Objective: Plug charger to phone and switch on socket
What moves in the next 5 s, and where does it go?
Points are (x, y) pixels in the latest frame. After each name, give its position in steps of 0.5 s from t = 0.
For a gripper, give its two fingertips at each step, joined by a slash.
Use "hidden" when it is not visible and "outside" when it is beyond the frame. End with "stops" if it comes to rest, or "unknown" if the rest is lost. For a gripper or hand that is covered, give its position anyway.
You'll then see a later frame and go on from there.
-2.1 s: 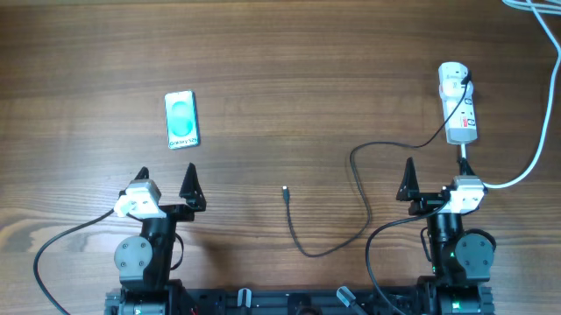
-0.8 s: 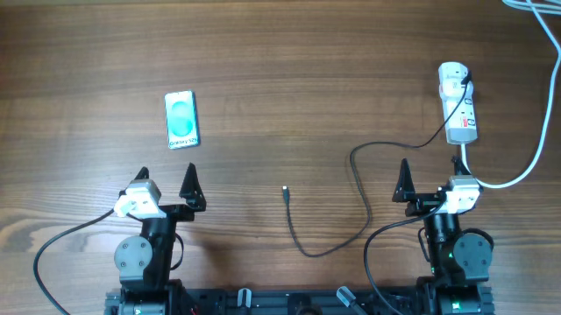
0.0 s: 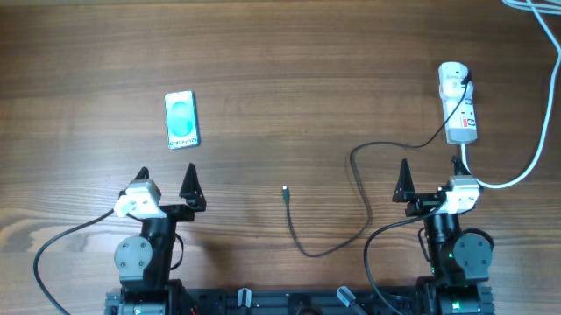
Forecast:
robot's left gripper: (147, 168)/(191, 165) (147, 168)/(191, 165) (147, 168)/(191, 165) (147, 168)/(191, 165) (142, 169)/(186, 163) (144, 166)/(188, 163) (162, 156)/(205, 166) (140, 131)/(192, 137) (144, 88)/(193, 78) (164, 95)/(206, 82) (171, 97)/(210, 84)

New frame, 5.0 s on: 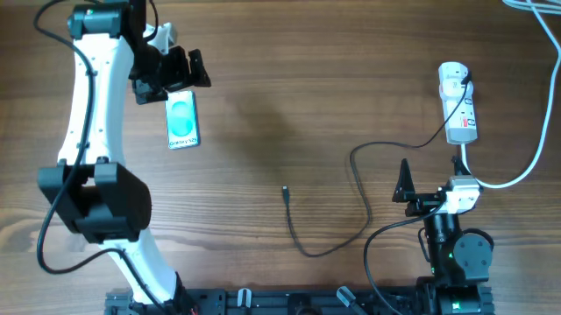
robot's left gripper: (171, 97)/(210, 84) (174, 102)/(212, 89) (183, 118)/(218, 108) (184, 116)/(218, 106) (182, 119)/(217, 110) (181, 104)/(215, 95) (170, 107)/(206, 99) (167, 111)/(204, 103) (162, 120)/(199, 113) (168, 129)/(205, 121) (206, 128)/(241, 122)

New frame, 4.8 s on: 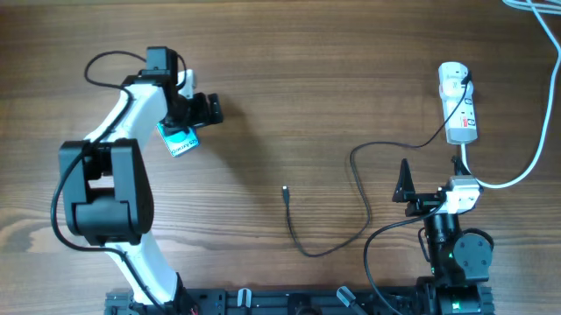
blue-screen Galaxy phone: (174, 128) (183, 132) (183, 132) (182, 134) (181, 140) (181, 140) (181, 140) (193, 141) (212, 141) (232, 141) (240, 141)
robot's left gripper: (191, 127)/(226, 118) (230, 125)/(265, 124) (211, 85)/(248, 85) (160, 87)/(199, 82) (158, 118)/(195, 108) (164, 133)/(200, 123) (165, 146)/(201, 135) (179, 144)/(204, 136) (213, 145)/(240, 141) (224, 145)/(262, 141) (226, 140)/(262, 135)

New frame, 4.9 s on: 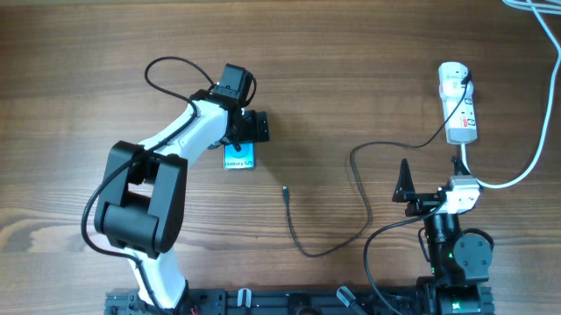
robot's left gripper: (226, 140)/(263, 135) (227, 140)/(258, 136) (225, 140)/(263, 141) (220, 140)/(258, 142) (217, 141)/(256, 143) (209, 141)/(248, 142) (211, 139)/(249, 139) stops

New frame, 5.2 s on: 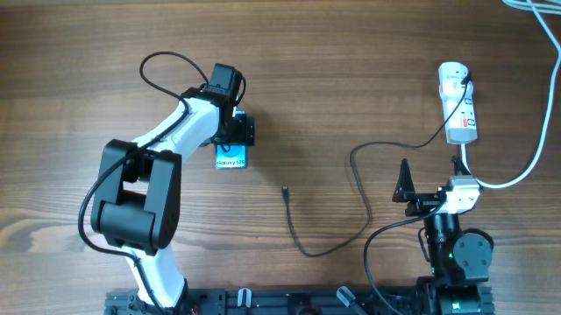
blue-screen Galaxy phone: (231, 140) (231, 140) (231, 140) (232, 142) (233, 143) (239, 162) (274, 170) (285, 173) (289, 171) (289, 165) (290, 162)
robot's left gripper: (216, 140)/(249, 140) (217, 140)/(248, 140) (219, 140)/(247, 140) (221, 143)/(246, 142) (221, 144)/(247, 142) (227, 165)/(253, 161) (265, 175)/(286, 163) (278, 179)/(297, 163) (283, 179)/(299, 160) (282, 173)/(294, 148) (285, 172)/(296, 145)

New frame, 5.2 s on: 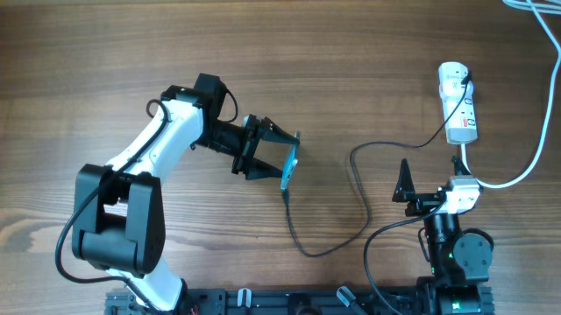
blue-screen Galaxy phone: (290, 162) (290, 162) (287, 161) (273, 147) (260, 133) (261, 132) (265, 133) (270, 135) (277, 137) (288, 142) (288, 142)
robot's left gripper: (285, 171)/(296, 145) (285, 171)/(296, 145) (281, 170)/(294, 146) (264, 156)/(282, 142) (248, 133)/(270, 124) (246, 135)/(269, 127) (255, 136)/(277, 129) (258, 136)/(280, 130) (269, 139)/(290, 133) (279, 142)/(300, 138) (283, 143)/(304, 140)
robot's right gripper: (404, 160)/(453, 158) (404, 160)/(453, 158) (404, 160)/(453, 158) (404, 160)/(453, 158) (396, 163)/(442, 158) (373, 172)/(405, 166) (349, 131)/(373, 133) (284, 158)/(303, 159) (269, 163)/(299, 162) (278, 158)/(298, 159) (284, 155)/(297, 157)

